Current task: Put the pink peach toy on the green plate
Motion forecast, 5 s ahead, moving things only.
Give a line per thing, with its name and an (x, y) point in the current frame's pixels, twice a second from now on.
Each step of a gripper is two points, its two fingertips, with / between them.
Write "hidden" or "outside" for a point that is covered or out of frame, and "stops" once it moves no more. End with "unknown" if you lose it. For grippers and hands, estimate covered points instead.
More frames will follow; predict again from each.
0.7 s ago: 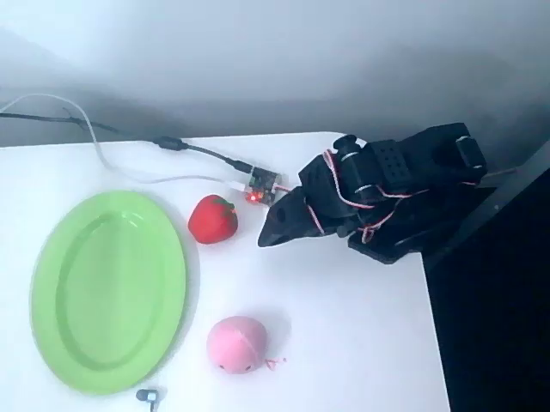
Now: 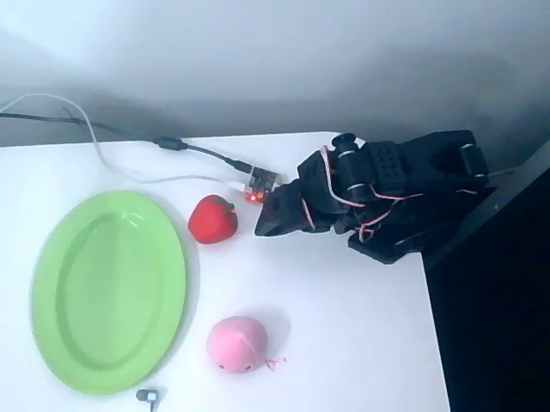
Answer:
pink peach toy: (237, 344) (237, 344) (237, 344) (237, 344) (237, 344) (237, 344) (227, 345) (203, 364) (197, 364) (190, 365) (194, 361)
gripper: (239, 233)/(239, 233) (218, 217)/(218, 217) (203, 243)/(249, 254) (201, 337)/(245, 330) (191, 391)/(237, 375) (200, 398)/(253, 375) (196, 407)/(234, 388) outside/(201, 410) outside/(233, 402) outside outside/(182, 399)

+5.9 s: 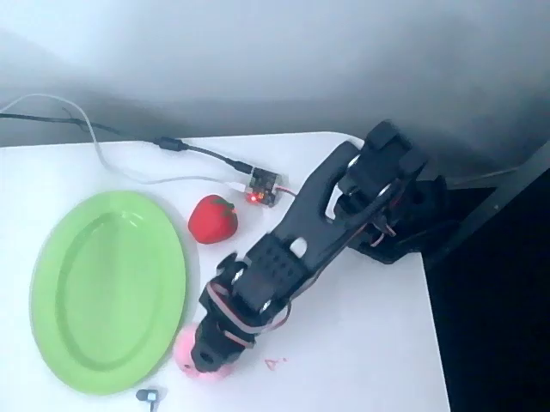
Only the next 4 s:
pink peach toy: (204, 351) (156, 294) (132, 287) (131, 288) (140, 287) stops
gripper: (157, 400)/(164, 396) (101, 298)/(108, 296) (78, 304)/(86, 302) (63, 306)/(118, 290) (57, 297)/(129, 279) (135, 257)/(186, 261) (194, 200)/(213, 206) (209, 198)/(209, 198) (224, 212)/(224, 212)

